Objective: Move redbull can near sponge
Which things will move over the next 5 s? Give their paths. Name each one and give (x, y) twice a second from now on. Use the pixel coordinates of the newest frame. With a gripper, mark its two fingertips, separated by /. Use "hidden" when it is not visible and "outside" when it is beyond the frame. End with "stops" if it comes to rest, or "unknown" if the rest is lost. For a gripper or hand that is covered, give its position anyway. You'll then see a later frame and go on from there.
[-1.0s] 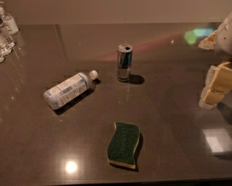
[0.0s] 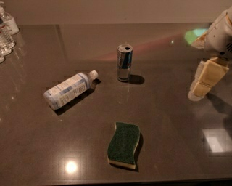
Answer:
robot gripper: (192, 97)/(193, 45) (177, 91)/(182, 43) (159, 84)/(169, 40) (147, 79)/(159, 40) (134, 75)/(149, 40) (128, 73)/(142, 41) (122, 72)/(136, 42) (120, 69)/(132, 42) (118, 67)/(128, 43) (120, 62)/(126, 46) (123, 61)/(128, 47)

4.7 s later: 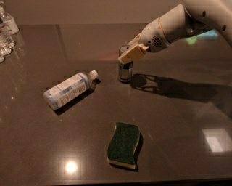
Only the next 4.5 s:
redbull can: (126, 64) (129, 65) (132, 66) (133, 75) (134, 84) (134, 91) (134, 95) (133, 98) (132, 100) (131, 101)
robot gripper: (120, 60)/(125, 47) (124, 61)/(129, 47) (127, 62)/(133, 47) (128, 73)/(134, 56) (129, 83)/(134, 65) (129, 90)/(134, 72) (128, 94)/(134, 75) (127, 97)/(133, 78) (129, 110)/(135, 74) (131, 122)/(138, 69)

